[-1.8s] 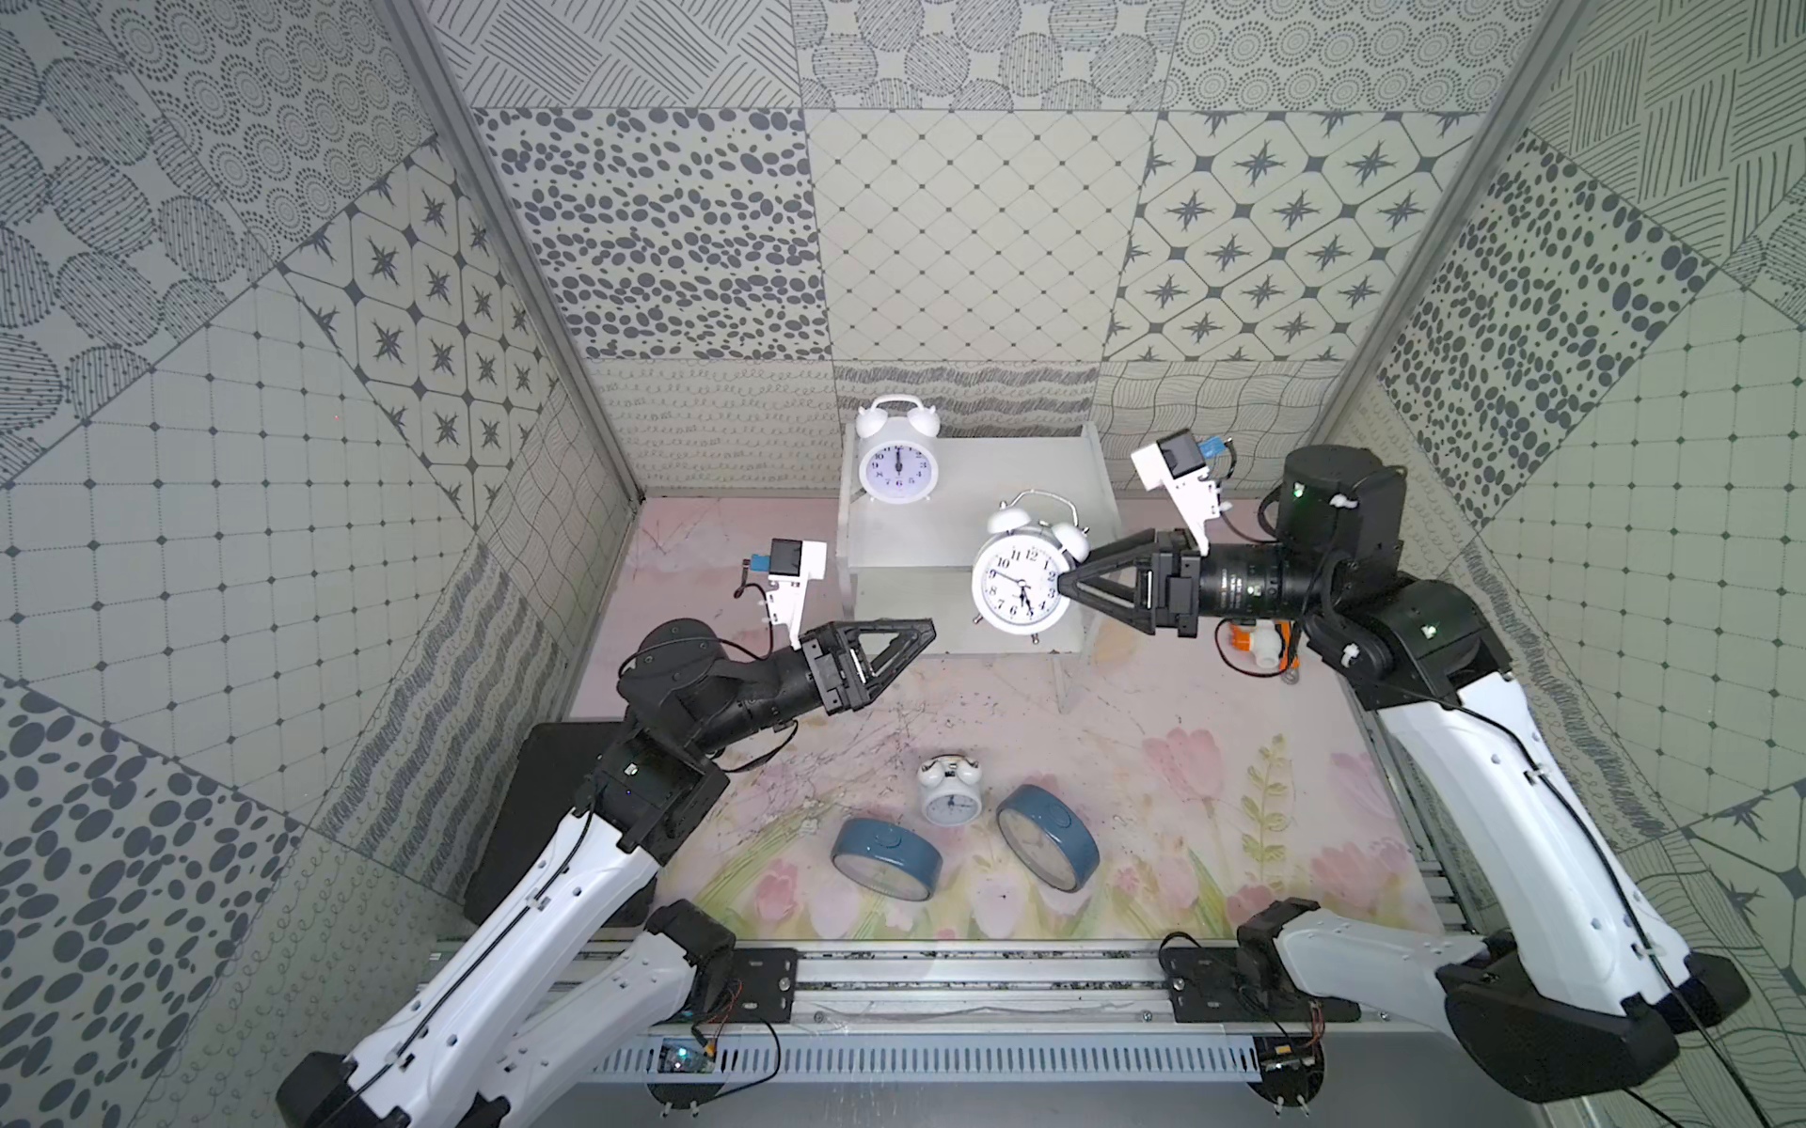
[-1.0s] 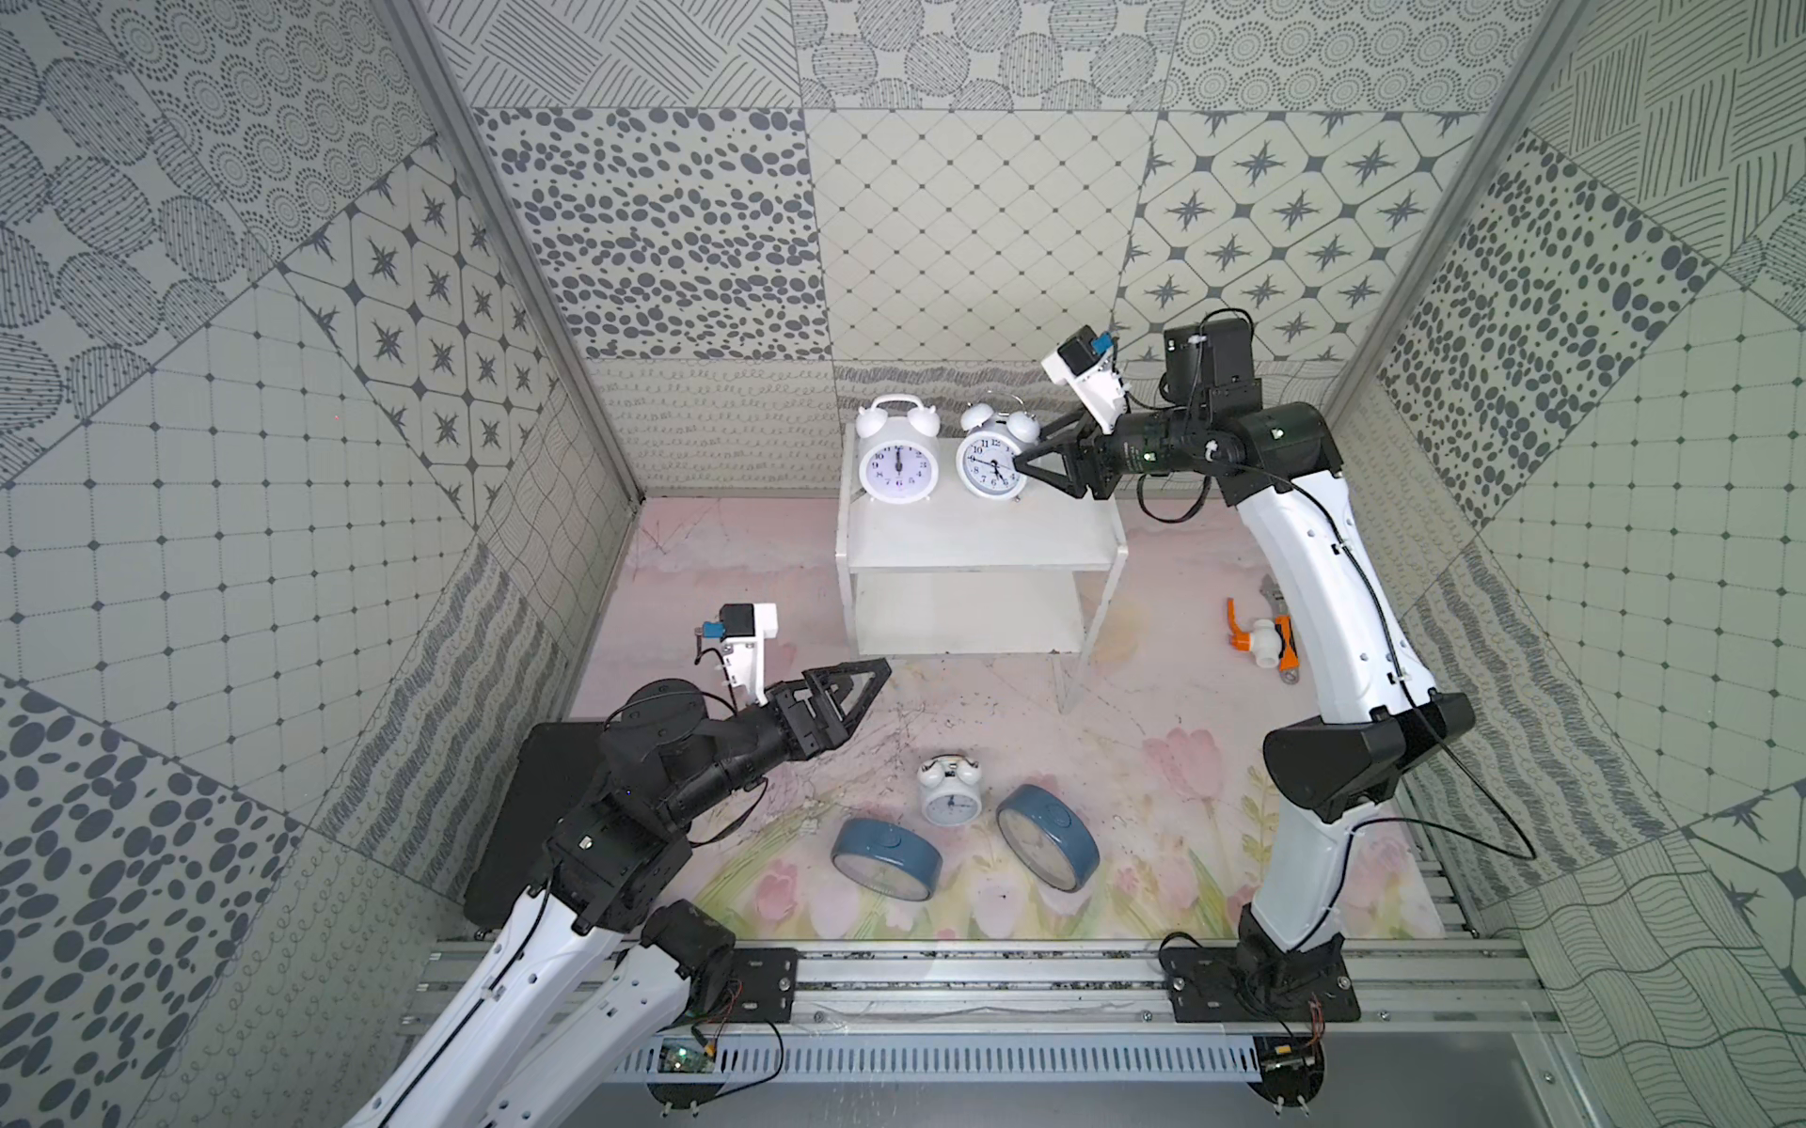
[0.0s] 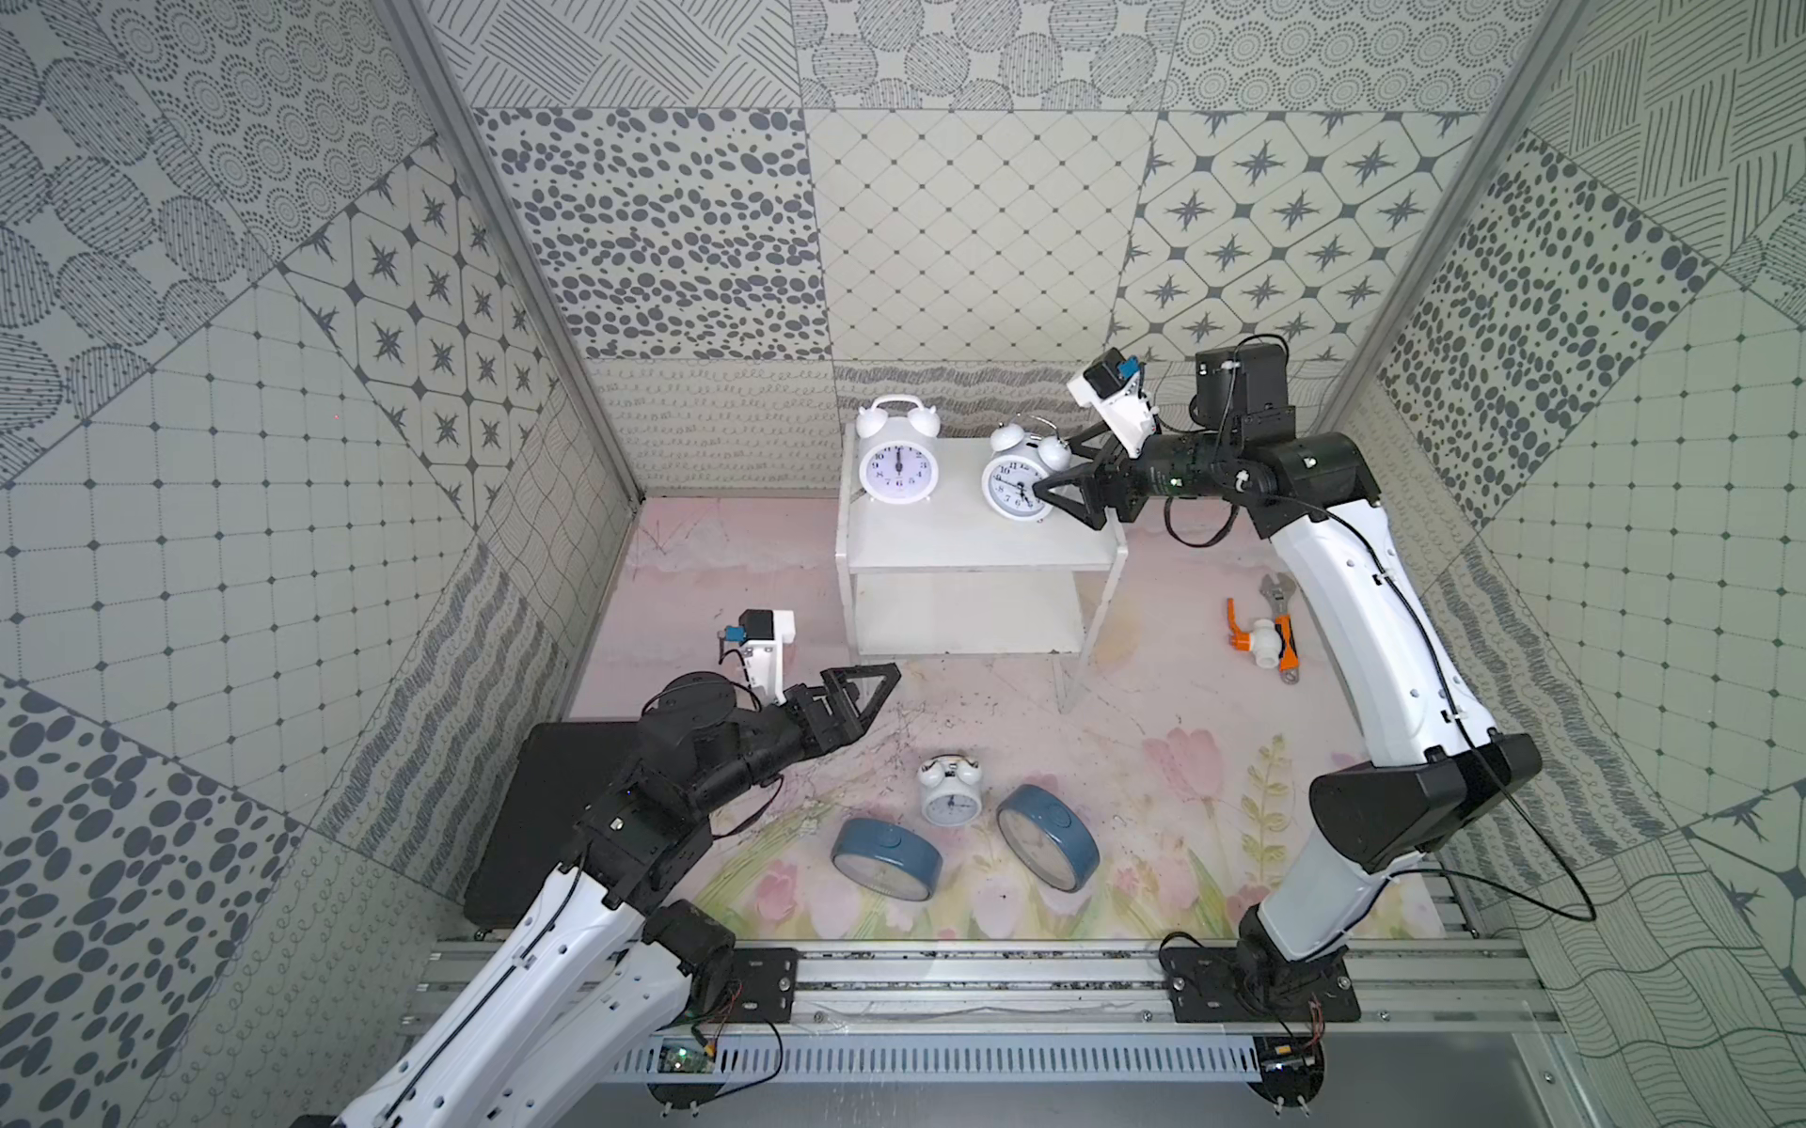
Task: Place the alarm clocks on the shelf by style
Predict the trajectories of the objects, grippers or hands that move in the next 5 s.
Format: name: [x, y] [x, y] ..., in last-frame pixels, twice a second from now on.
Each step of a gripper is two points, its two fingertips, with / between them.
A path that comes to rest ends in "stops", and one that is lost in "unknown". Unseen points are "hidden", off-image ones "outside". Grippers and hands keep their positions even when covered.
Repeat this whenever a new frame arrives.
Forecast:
white twin-bell alarm clock: [951, 792] [951, 792] [951, 792] [951, 792] [951, 792] [949, 792] [940, 792] [942, 781] [955, 737] [964, 709] [963, 697]
robot's left gripper: [858, 688]/[896, 673] [859, 683]/[897, 668] [852, 679]/[891, 661] [827, 699]/[869, 672] [817, 716]/[860, 683] [820, 722]/[863, 689] [825, 721]/[867, 690] [827, 721]/[869, 689] [842, 693]/[887, 671] [911, 672]/[933, 682] [934, 689]/[942, 695]
robot's right gripper: [1037, 489]/[1069, 447] [1058, 481]/[1097, 436] [1059, 516]/[1106, 470] [998, 778]/[1030, 737] [948, 775]/[979, 740] [944, 779]/[964, 754] [951, 763]/[953, 761] [953, 765]/[956, 762] [973, 726]/[975, 722] [1014, 673]/[1014, 671] [1004, 658]/[1003, 656]

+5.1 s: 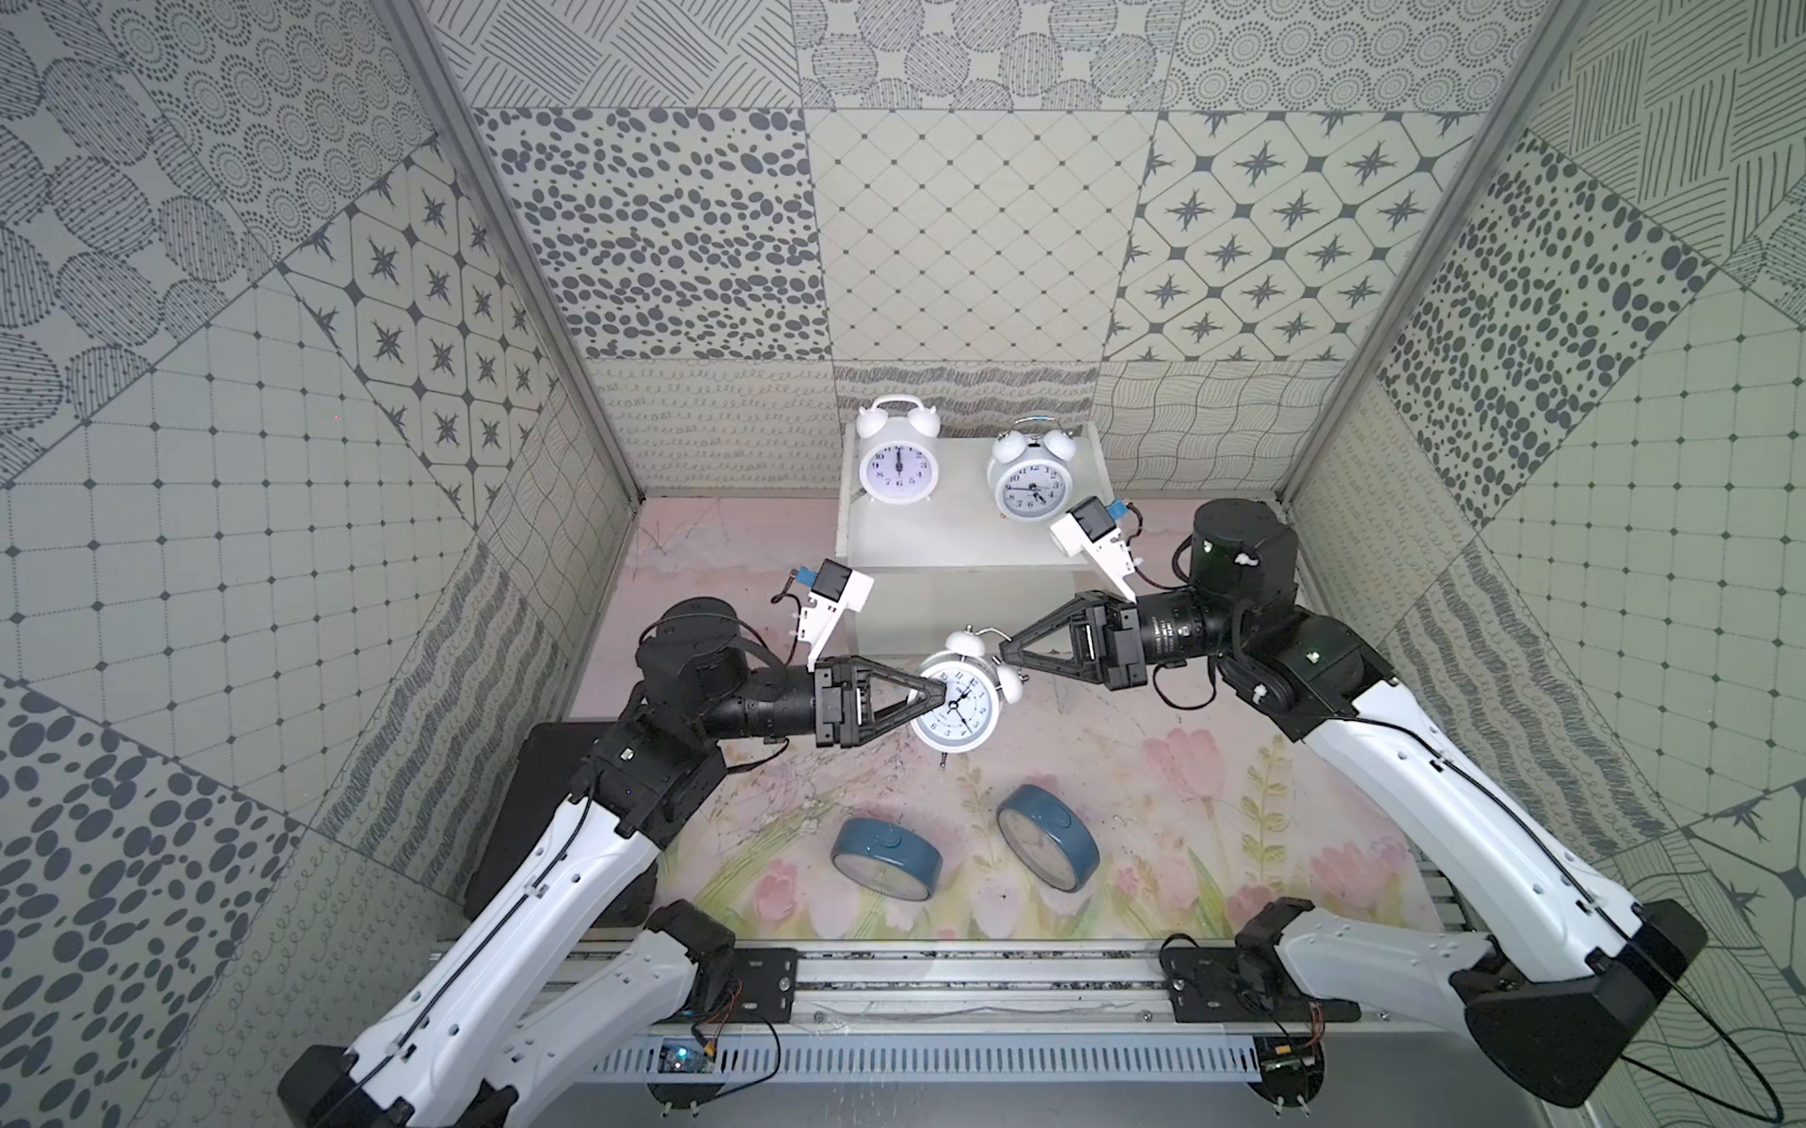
white twin-bell alarm clock: [962, 694] [959, 687] [943, 653] [936, 635] [931, 631] [930, 655] [934, 675] stops
robot's left gripper: [935, 691]/[942, 698] [933, 690]/[941, 693] [914, 662]/[922, 657] [912, 647]/[914, 638] [915, 639]/[915, 631] [927, 647]/[927, 642] [932, 668]/[935, 669] stops
robot's right gripper: [1004, 657]/[1003, 656] [1003, 650]/[1003, 637] [981, 677]/[998, 660] [949, 664]/[966, 658] [948, 653]/[959, 650] [960, 673]/[967, 668] [967, 691]/[970, 684] [955, 686]/[961, 674] [969, 681]/[976, 667] [977, 696]/[979, 681] [971, 716]/[976, 701]

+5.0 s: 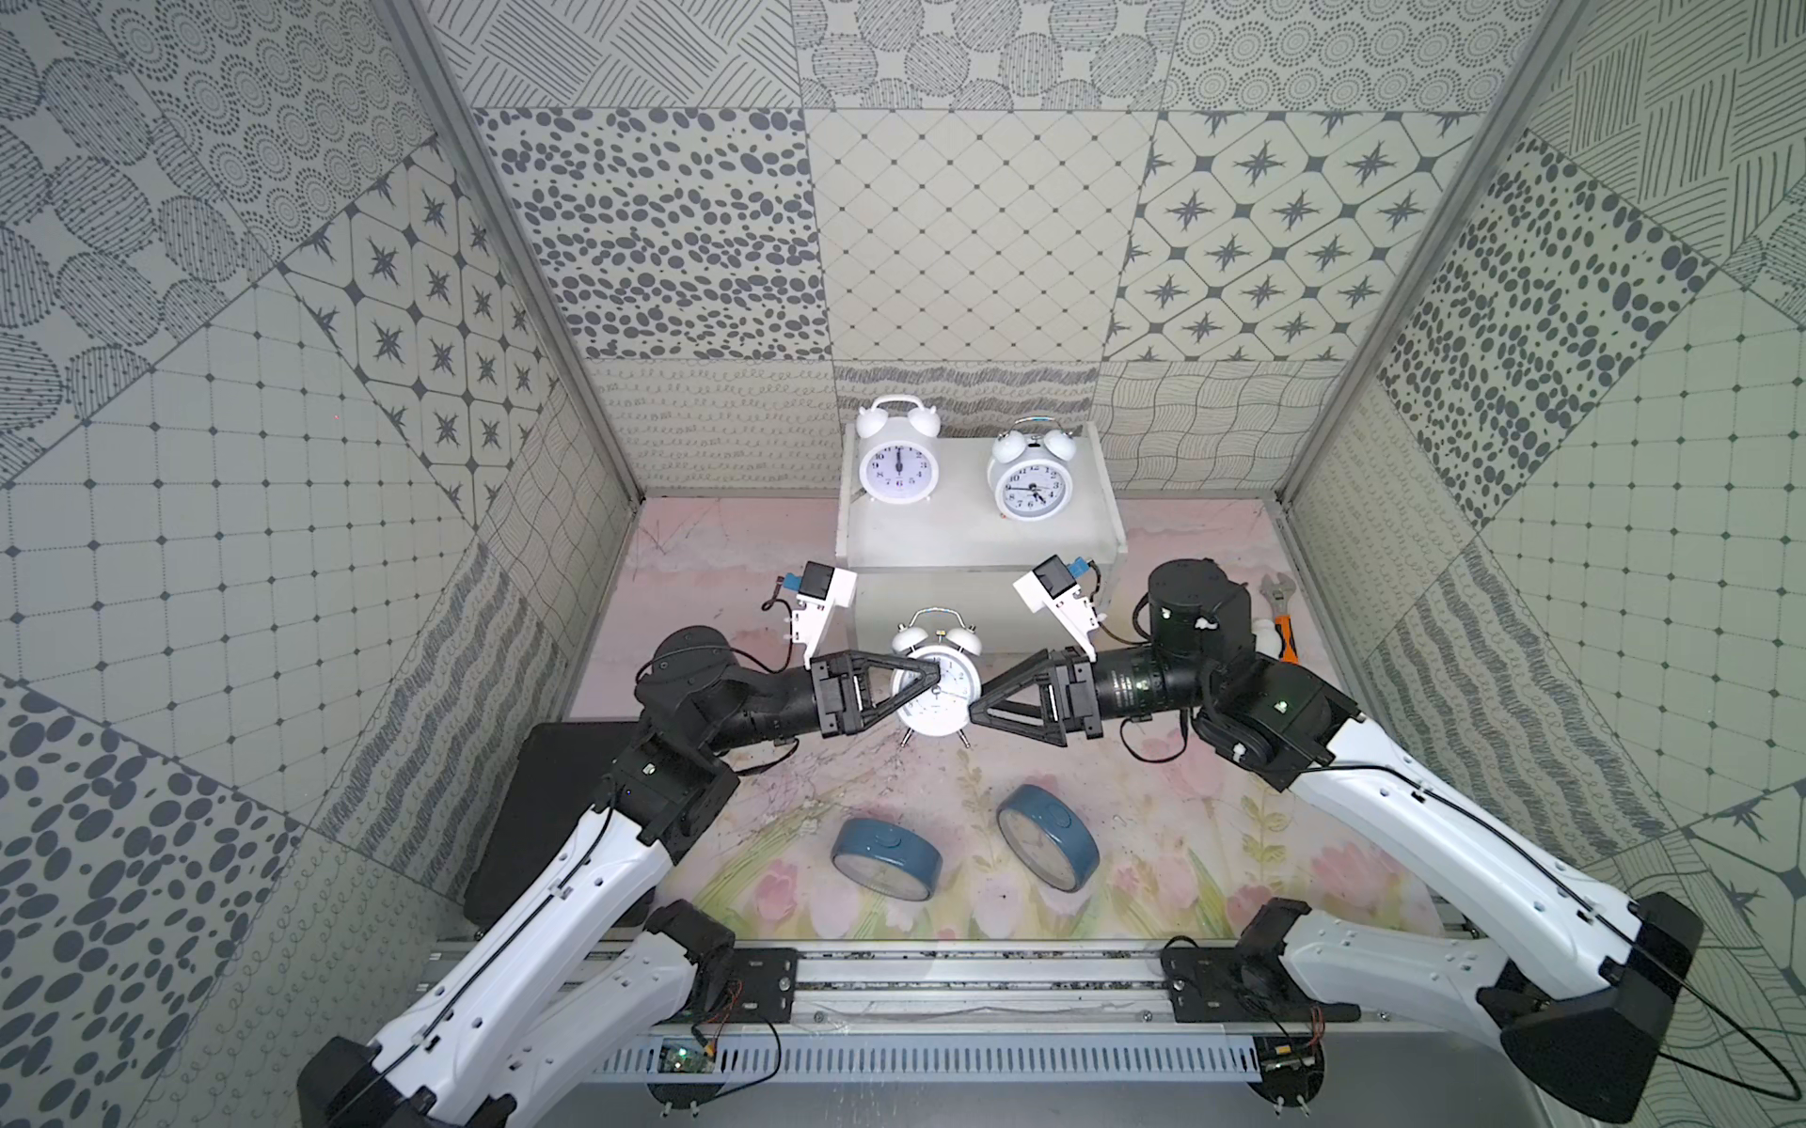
white twin-bell alarm clock: [937, 682] [937, 682] [938, 682] [940, 682] [963, 661] [964, 661] [952, 623] [920, 539] [891, 521] stops
robot's left gripper: [933, 674]/[937, 675] [934, 675]/[938, 676] [934, 675]/[937, 677] [928, 671]/[934, 676] [849, 636]/[883, 633] [848, 672]/[888, 657] [850, 687]/[890, 668] [851, 698]/[886, 677] stops
robot's right gripper: [971, 716]/[976, 701] [964, 717]/[969, 703] [960, 699]/[965, 687] [962, 698]/[969, 686] [985, 677]/[998, 652] [984, 688]/[1000, 664] [972, 641]/[988, 611] [938, 563]/[957, 525] [906, 547]/[928, 511] [902, 539]/[925, 502] [900, 530]/[923, 494]

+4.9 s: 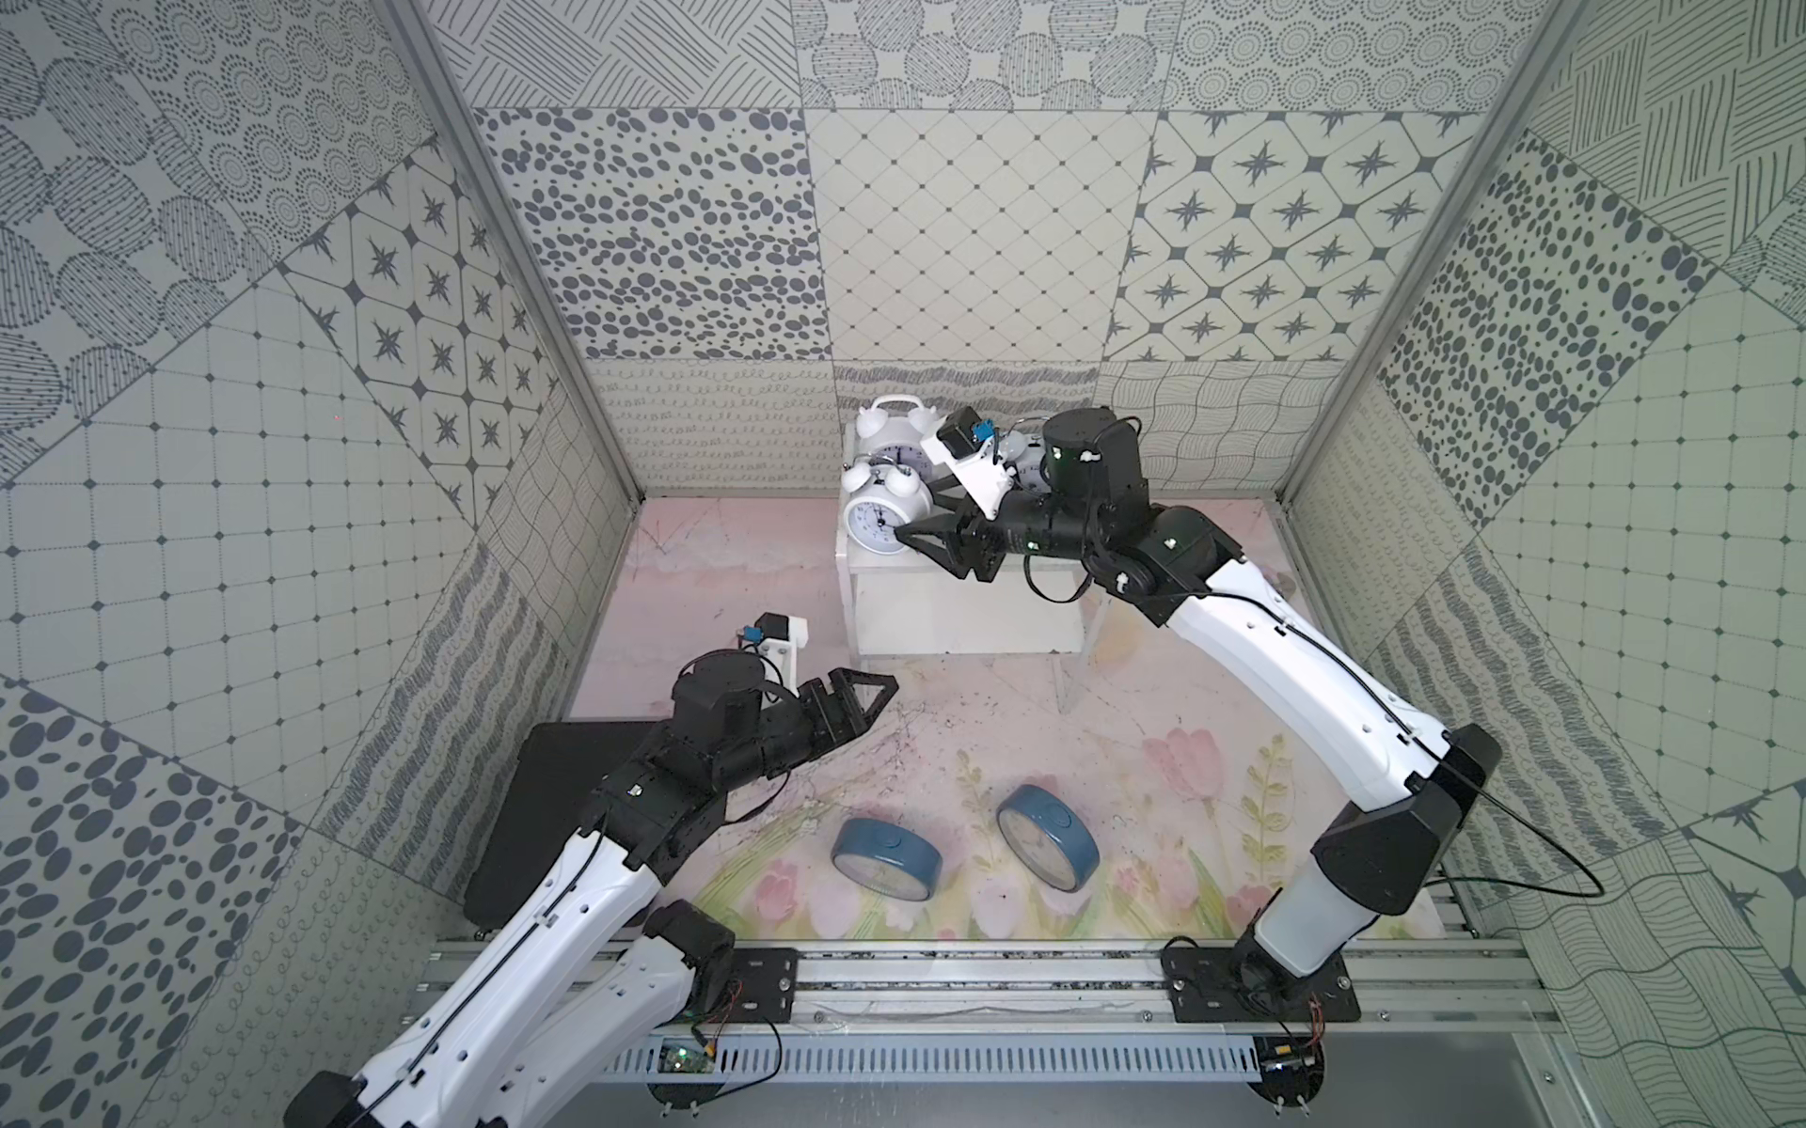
robot's left gripper: [861, 704]/[895, 684] [862, 703]/[896, 683] [862, 702]/[896, 683] [862, 702]/[896, 682] [865, 704]/[898, 685] [862, 703]/[896, 683] [825, 712]/[864, 685] [814, 752]/[854, 720] [812, 765]/[849, 731] [811, 761]/[849, 726] [828, 763]/[864, 731]
robot's right gripper: [899, 531]/[922, 495] [899, 530]/[922, 495] [902, 528]/[925, 495] [903, 538]/[933, 500] [913, 533]/[953, 492] [930, 534]/[977, 493] [952, 725]/[993, 675] [940, 852]/[980, 811] [925, 873]/[970, 823] [950, 855]/[1002, 810] [1049, 820]/[1121, 792]

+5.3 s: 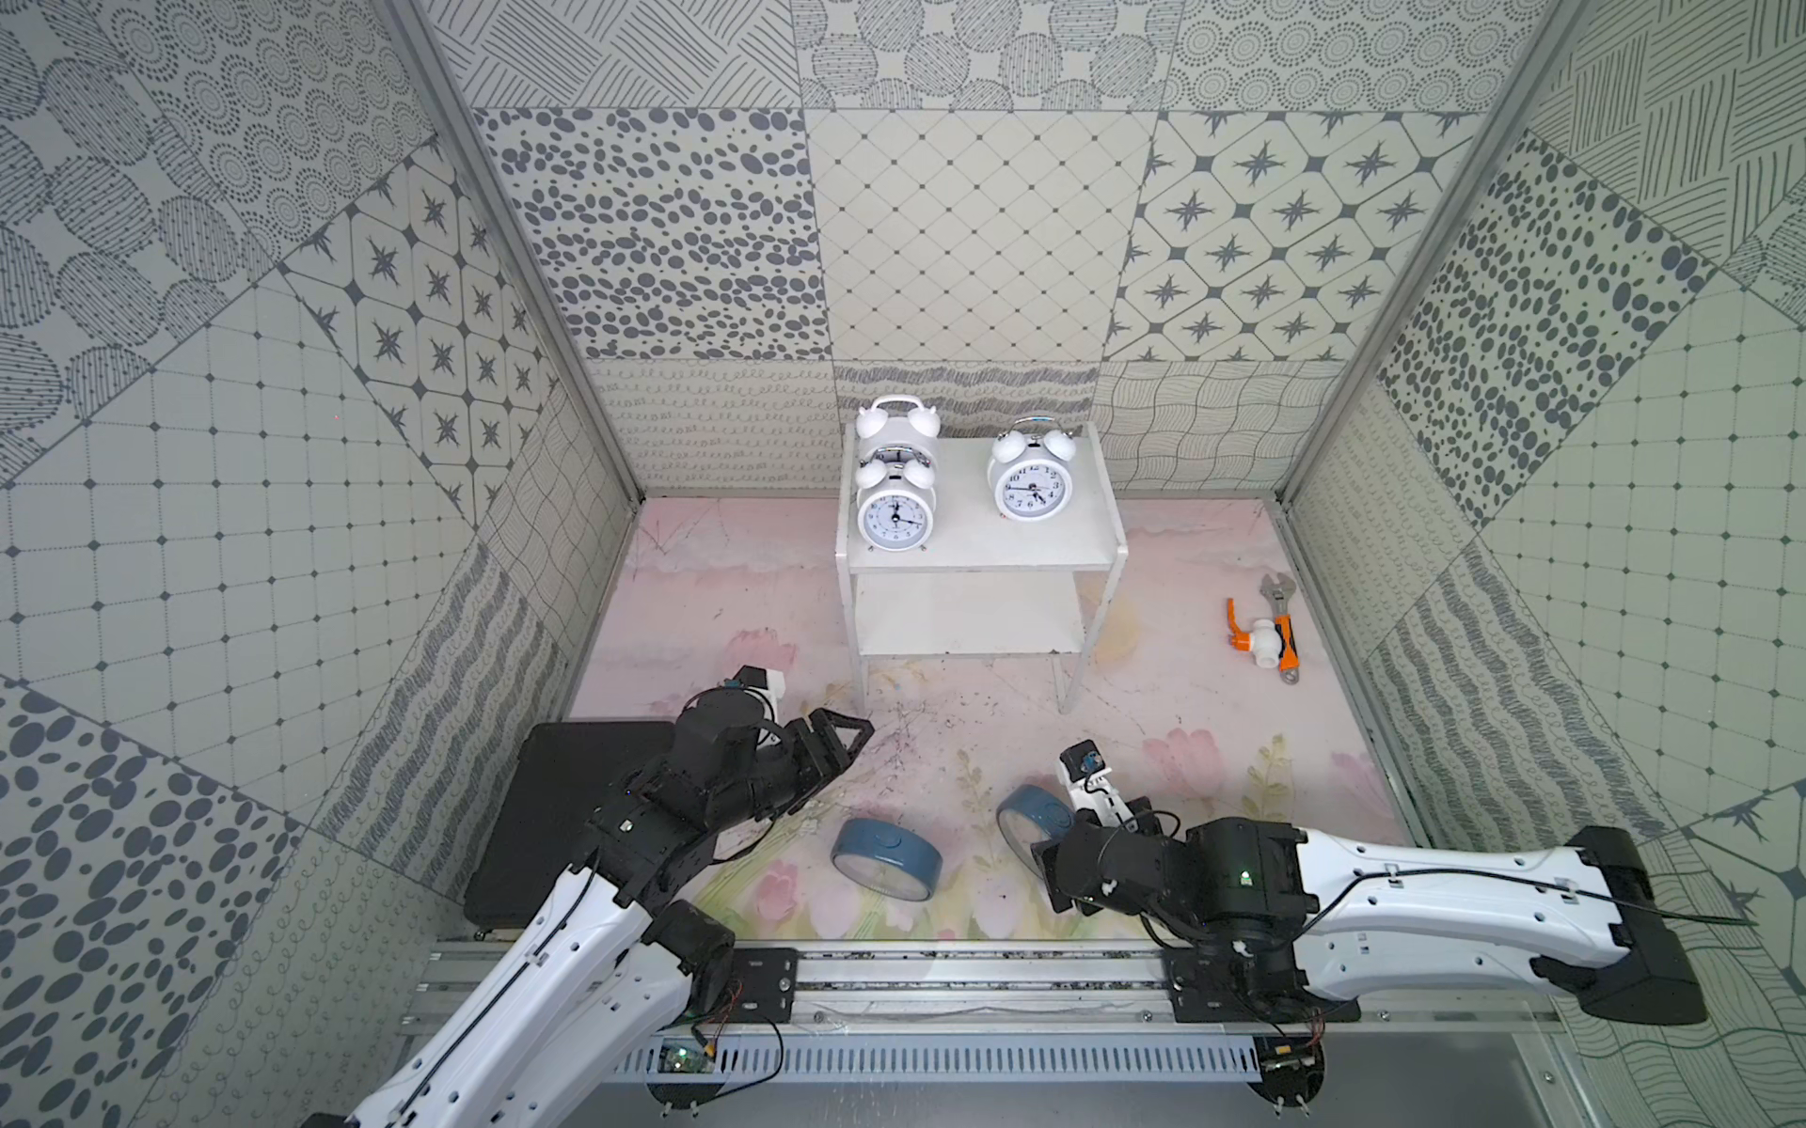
round blue alarm clock: [1047, 838] [1047, 838] [1043, 819] [1011, 775] [958, 732] [934, 720] [922, 703] [907, 691] [916, 688] [948, 690] [957, 691]
robot's left gripper: [836, 758]/[870, 728] [842, 757]/[875, 729] [846, 757]/[877, 731] [870, 744]/[899, 720] [911, 722]/[919, 711] [915, 712]/[916, 709] [900, 695]/[900, 690] [887, 684]/[884, 677] [885, 686]/[884, 676] [894, 702]/[898, 701] [906, 701]/[907, 699]
robot's right gripper: [1035, 847]/[1102, 816] [1048, 848]/[1089, 830] [1054, 848]/[1085, 834] [1042, 775]/[1068, 764] [989, 734]/[999, 732] [979, 713]/[985, 715] [931, 735]/[947, 726] [917, 713]/[928, 709] [946, 692]/[952, 691] [987, 694]/[989, 697] [982, 701]/[984, 704]

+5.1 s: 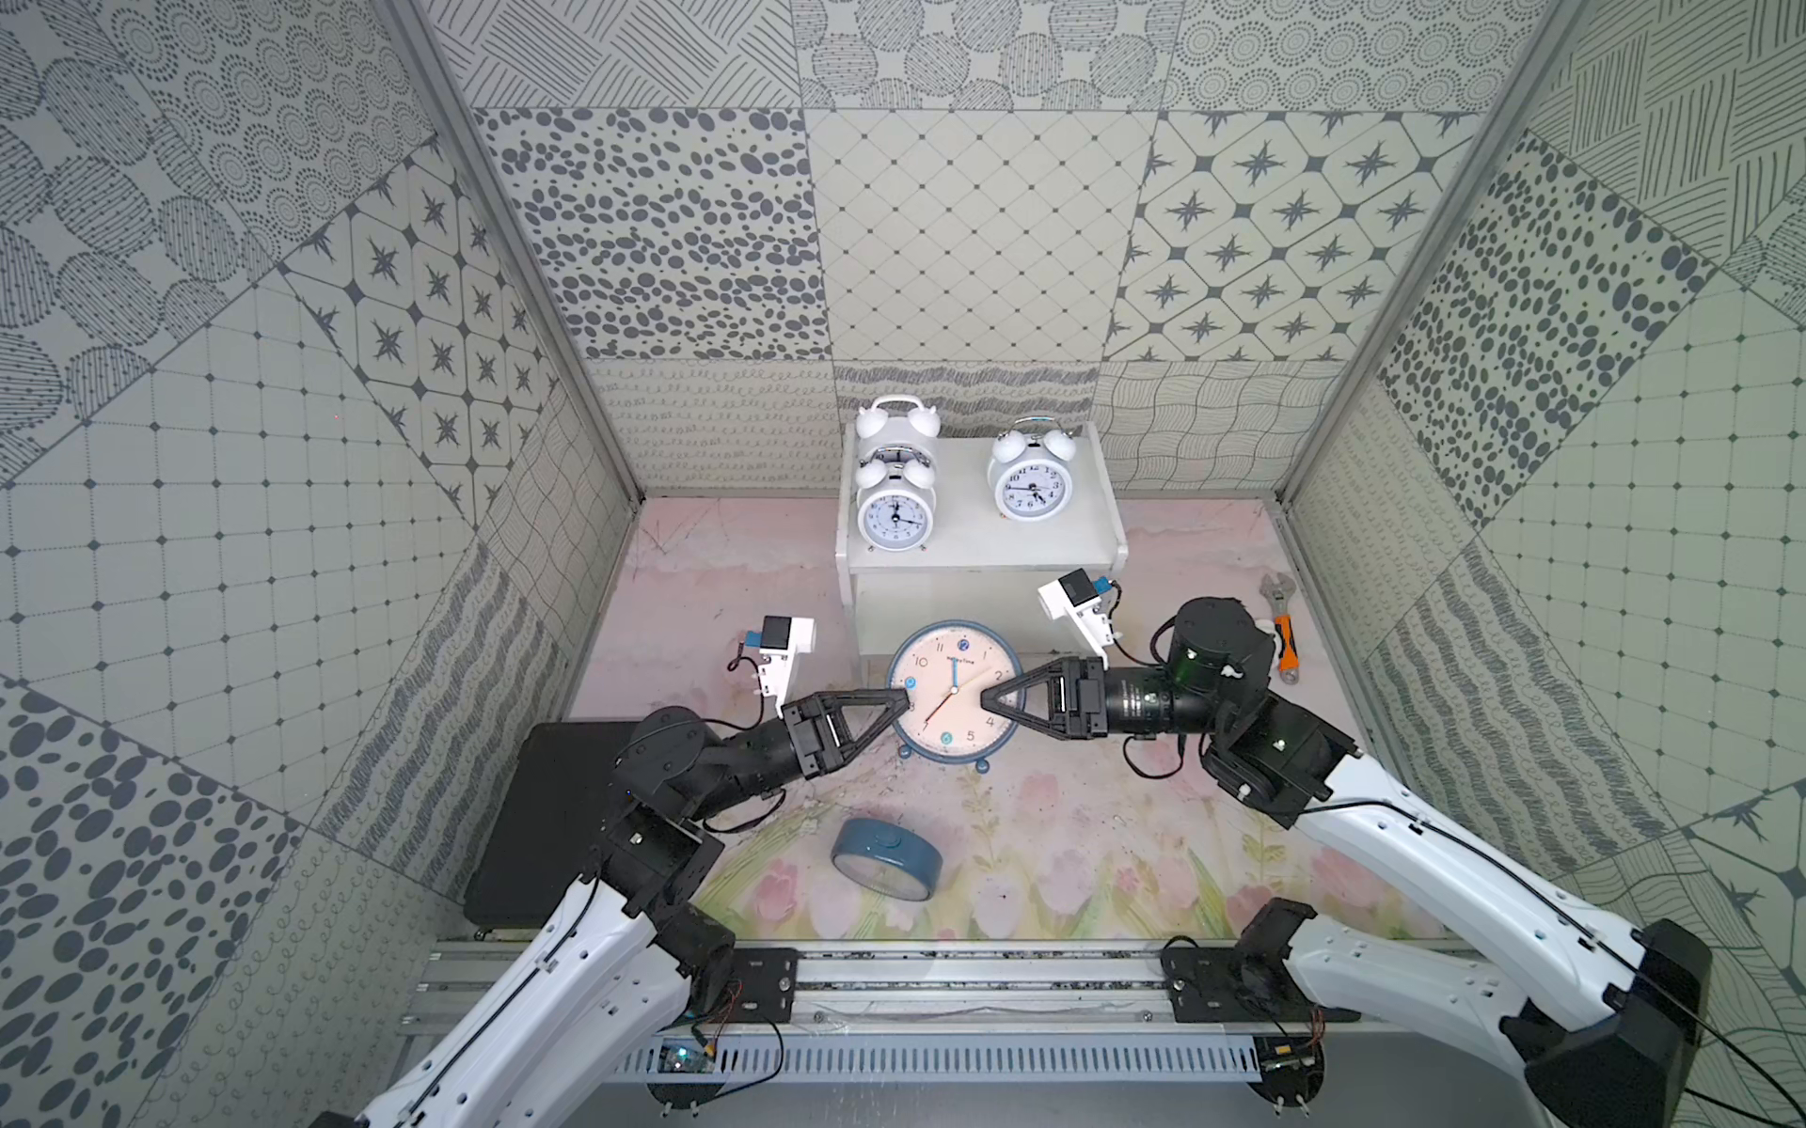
round blue alarm clock: [957, 691] [943, 686] [938, 681] [939, 684] [944, 690] [949, 695] [961, 694] [954, 668] [935, 646] [908, 626] [892, 615]
robot's left gripper: [905, 701]/[906, 699] [895, 701]/[894, 697] [890, 697]/[889, 691] [889, 696]/[888, 693] [893, 701]/[893, 698] [895, 704]/[895, 703] [880, 695]/[885, 691] [806, 714]/[823, 699] [778, 740]/[798, 721] stops
robot's right gripper: [982, 702]/[983, 704] [979, 733]/[992, 722] [1007, 710]/[1020, 702] [995, 710]/[1009, 697] [986, 719]/[1000, 707] [987, 717]/[996, 710] [1017, 717]/[1027, 703] [990, 704]/[1009, 684] [952, 670]/[978, 650] [914, 651]/[942, 630] [897, 638]/[924, 617]

